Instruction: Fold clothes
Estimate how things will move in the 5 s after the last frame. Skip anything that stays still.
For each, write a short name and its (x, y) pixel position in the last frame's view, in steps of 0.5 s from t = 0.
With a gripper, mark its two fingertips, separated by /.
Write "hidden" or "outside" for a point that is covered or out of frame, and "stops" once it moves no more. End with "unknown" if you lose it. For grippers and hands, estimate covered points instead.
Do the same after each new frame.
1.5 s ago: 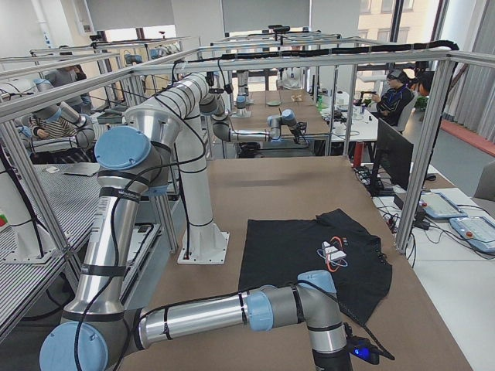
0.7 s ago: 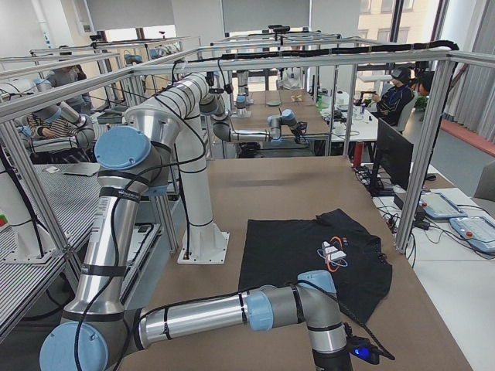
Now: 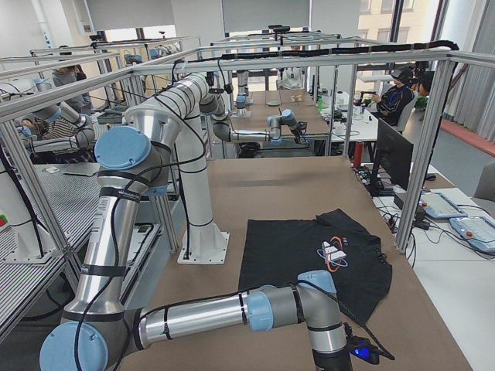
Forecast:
left gripper: (297, 144)/(300, 143) (301, 143)/(305, 142) (305, 142)/(309, 141) (316, 152)/(319, 151) (328, 169)/(331, 168) (334, 190)/(337, 190) (334, 200)/(338, 199) (334, 209)/(339, 208) (336, 209)/(339, 208) (338, 207)/(340, 207) (339, 205)/(342, 204)
right gripper: outside outside outside outside outside (380, 354)/(385, 352) (376, 350)/(381, 348) (372, 345)/(378, 344) stops

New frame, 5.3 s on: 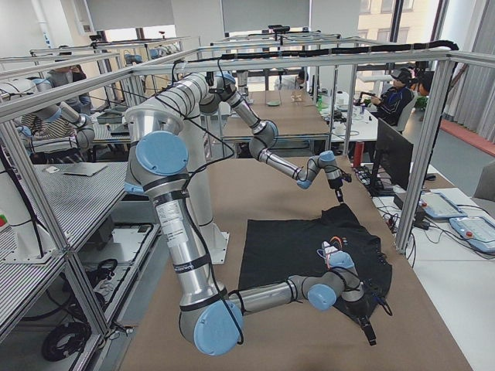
left gripper: (340, 203)/(343, 202) (337, 220)/(339, 219) (335, 231)/(337, 230) (338, 232)/(340, 231) (340, 233)/(343, 232) (340, 233)/(343, 232) (340, 233)/(343, 232) (341, 231)/(344, 230) (343, 229)/(346, 228) stops
right gripper: (370, 346)/(376, 344) (370, 346)/(376, 344) (369, 346)/(376, 344) (368, 345)/(375, 343) (367, 344)/(374, 342) (364, 333)/(369, 331) (360, 328)/(366, 327) (359, 317)/(364, 316) (359, 304)/(363, 303) (355, 287)/(358, 286) (347, 265)/(350, 264)

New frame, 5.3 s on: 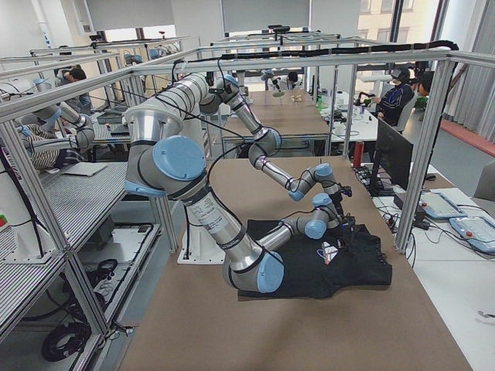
left gripper: (343, 225)/(346, 224) (341, 222)/(344, 221) (329, 220)/(332, 219) (294, 219)/(298, 218) (260, 219)/(265, 217) (254, 220)/(259, 218) (250, 220)/(254, 219) stops
right gripper: (342, 250)/(345, 250) (340, 248)/(344, 247) (327, 250)/(331, 249) (291, 261)/(295, 259) (255, 271)/(259, 269) (245, 280)/(250, 278) (237, 288)/(242, 285) (237, 288)/(242, 285) (237, 288)/(242, 285) (237, 290)/(241, 288) (237, 294)/(240, 293)

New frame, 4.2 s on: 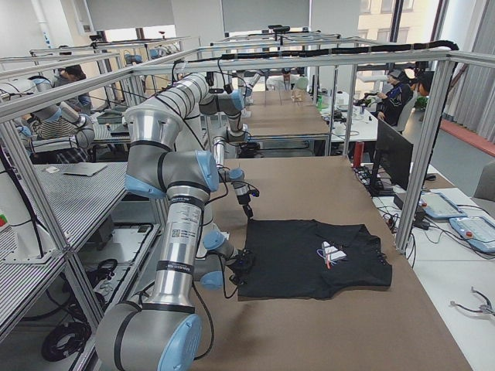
black printed T-shirt: (313, 259) (313, 259) (313, 259) (313, 259) (314, 256) (310, 254) (292, 251) (274, 249) (279, 250) (287, 251) (293, 252)
left gripper: (249, 220)/(252, 219) (249, 218)/(252, 218) (249, 217)/(252, 217) (249, 216)/(252, 215) (250, 210)/(253, 210) (250, 203)/(252, 203) (244, 191)/(246, 191) (237, 178)/(240, 179) (255, 178)/(257, 179) (276, 180)/(278, 180) (293, 183)/(296, 183)
right gripper: (237, 288)/(242, 285) (237, 291)/(241, 290) (236, 295)/(240, 294) (236, 297)/(239, 296) (237, 286)/(240, 285) (236, 275)/(239, 274) (232, 263)/(235, 263) (227, 252)/(230, 252) (240, 254)/(243, 254) (256, 258)/(259, 258) (271, 263)/(274, 263)

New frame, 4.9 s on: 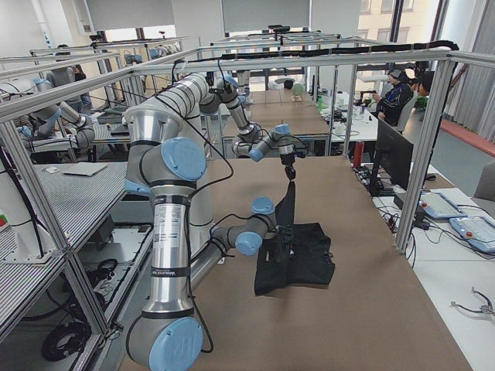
black printed T-shirt: (293, 252) (294, 253) (295, 254) (296, 256) (296, 256) (296, 256) (296, 256) (296, 256) (296, 256) (303, 253) (310, 250)
left gripper: (291, 181)/(293, 181) (300, 190)/(303, 190) (310, 199)/(313, 199) (319, 209)/(323, 208) (306, 208)/(310, 208) (290, 206)/(294, 206) (280, 211)/(284, 211) (272, 216)/(276, 216) (273, 215)/(275, 215) (292, 212)/(295, 212) (313, 210)/(316, 209)
right gripper: (267, 261)/(270, 261) (283, 269)/(286, 269) (299, 276)/(303, 276) (315, 284)/(320, 284) (319, 286)/(323, 285) stops

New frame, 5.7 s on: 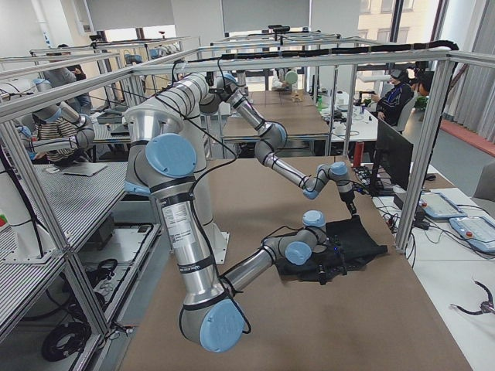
left gripper: (353, 216)/(356, 215) (357, 211)/(360, 210) (358, 209)/(362, 207) (356, 208)/(359, 207) (354, 208)/(358, 207) (353, 208)/(357, 207) (353, 209)/(357, 208) (352, 209)/(355, 208) (350, 209)/(354, 208) stops
right gripper: (321, 285)/(326, 284) (320, 284)/(325, 284) (317, 284)/(321, 283) (309, 285)/(313, 284) (303, 284)/(307, 283) (300, 282)/(304, 281) (297, 280)/(301, 279) (294, 277)/(297, 276) (290, 273)/(294, 272) (286, 268)/(290, 268) (289, 267)/(294, 266)

